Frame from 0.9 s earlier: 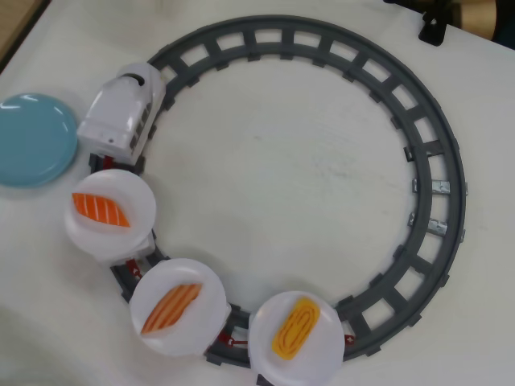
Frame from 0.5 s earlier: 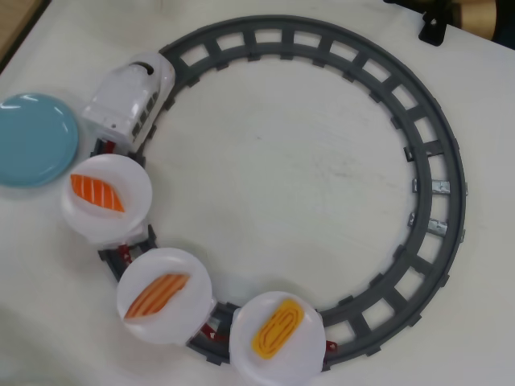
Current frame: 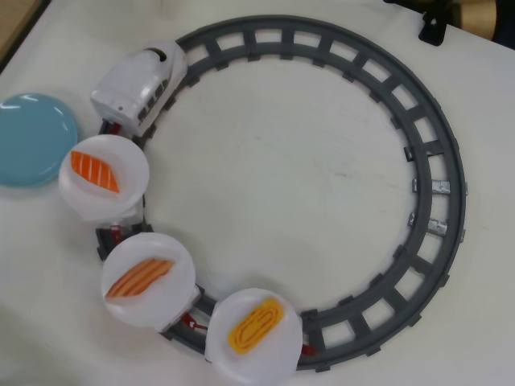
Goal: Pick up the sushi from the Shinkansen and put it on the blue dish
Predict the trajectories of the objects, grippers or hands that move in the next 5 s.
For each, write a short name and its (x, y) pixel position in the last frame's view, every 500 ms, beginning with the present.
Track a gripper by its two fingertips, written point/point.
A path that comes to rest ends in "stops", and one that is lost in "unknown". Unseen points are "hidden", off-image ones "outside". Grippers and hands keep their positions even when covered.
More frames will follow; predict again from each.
orange striped shrimp sushi: (140, 278) (124, 258) (115, 238) (106, 218) (99, 196) (94, 175) (82, 176) (60, 174) (22, 167) hidden hidden
salmon sushi with white stripes: (94, 171) (95, 149) (100, 129) (104, 109) (113, 90) (123, 73) (132, 63) (143, 52) (158, 39) (174, 26) (192, 16)
yellow egg sushi: (256, 326) (231, 319) (211, 310) (191, 300) (174, 287) (157, 273) (147, 262) (138, 248) (128, 229) (119, 209) (114, 189)
white toy Shinkansen engine: (140, 88) (154, 74) (168, 63) (182, 52) (199, 43) (216, 35) (229, 30) (244, 27) (262, 25) (282, 23) (300, 25)
train car with white plate: (104, 179) (105, 158) (109, 141) (113, 123) (123, 106) (133, 90) (141, 80) (151, 69) (165, 56) (180, 43) (197, 34)
train car with white plate: (149, 281) (134, 263) (124, 244) (115, 226) (109, 205) (105, 186) (104, 172) (105, 156) (109, 138) (115, 119) (124, 102)
train car with white plate: (254, 337) (229, 332) (210, 323) (190, 313) (171, 300) (153, 286) (143, 274) (132, 259) (122, 241) (112, 221) (108, 201)
white robot gripper: outside outside outside outside outside (87, 164)/(81, 192) (75, 163)/(68, 188) (68, 162)/(60, 185) outside outside outside

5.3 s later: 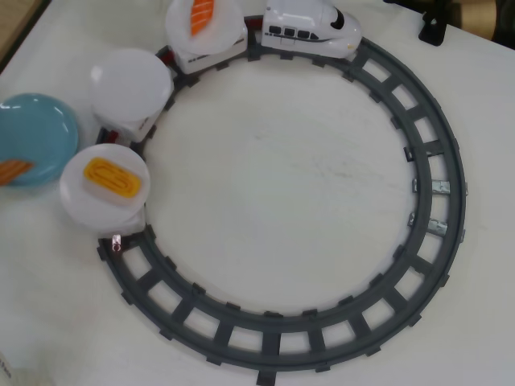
orange striped shrimp sushi: (3, 175) (6, 154) (11, 143) (18, 145) (25, 148) stops
salmon sushi with white stripes: (202, 10) (221, 5) (241, 1) (263, 1) (284, 0) (304, 1) (323, 2) (342, 6) (359, 14) (377, 23) (394, 33)
yellow egg sushi: (112, 178) (112, 158) (114, 138) (119, 120) (124, 101) (134, 86) (144, 71) (156, 57) (170, 45) (183, 34) (200, 25)
white toy Shinkansen engine: (311, 27) (328, 31) (344, 37) (360, 44) (376, 51) (389, 63) (402, 75) (415, 89) (425, 106) (435, 122) (442, 141)
train car with white plate: (207, 28) (224, 21) (242, 16) (261, 14) (280, 11) (298, 14) (316, 16) (334, 20) (351, 28) (368, 38) (385, 49)
train car with white plate: (130, 92) (142, 77) (156, 64) (171, 51) (186, 39) (203, 31) (220, 23) (237, 17) (255, 13) (274, 10) (292, 12)
train car with white plate: (105, 189) (105, 169) (107, 149) (112, 131) (117, 112) (129, 97) (140, 81) (152, 67) (166, 54) (180, 43) (196, 34)

